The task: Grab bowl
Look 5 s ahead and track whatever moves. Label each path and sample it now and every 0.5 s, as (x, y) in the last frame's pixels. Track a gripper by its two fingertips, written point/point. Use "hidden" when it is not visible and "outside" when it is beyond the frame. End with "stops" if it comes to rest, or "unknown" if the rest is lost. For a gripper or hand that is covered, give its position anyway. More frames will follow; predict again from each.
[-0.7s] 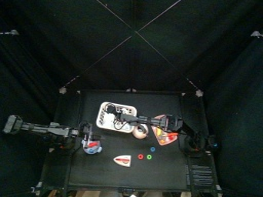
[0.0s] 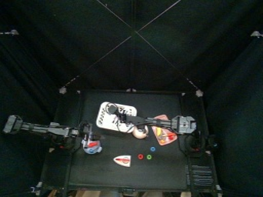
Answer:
white slotted spatula: (86, 142) (86, 143) (85, 145) (86, 145) (89, 140) (91, 134) (96, 138) (98, 142) (99, 143) stops
robot's left gripper: (103, 138)/(103, 138) (103, 139)/(103, 139) (99, 143)/(99, 149) (98, 144)/(98, 150) (100, 142)/(102, 146) (99, 136)/(101, 139) (100, 138)/(104, 140) (97, 143)/(103, 145) (96, 142)/(103, 144) (98, 142)/(104, 143) (100, 142)/(103, 143)
robot's right gripper: (114, 124)/(119, 117) (118, 141)/(122, 132) (125, 149)/(127, 140) (133, 154)/(132, 144) (138, 154)/(136, 144) (138, 154)/(136, 144) (143, 152)/(140, 142) (146, 149)/(143, 139) stops

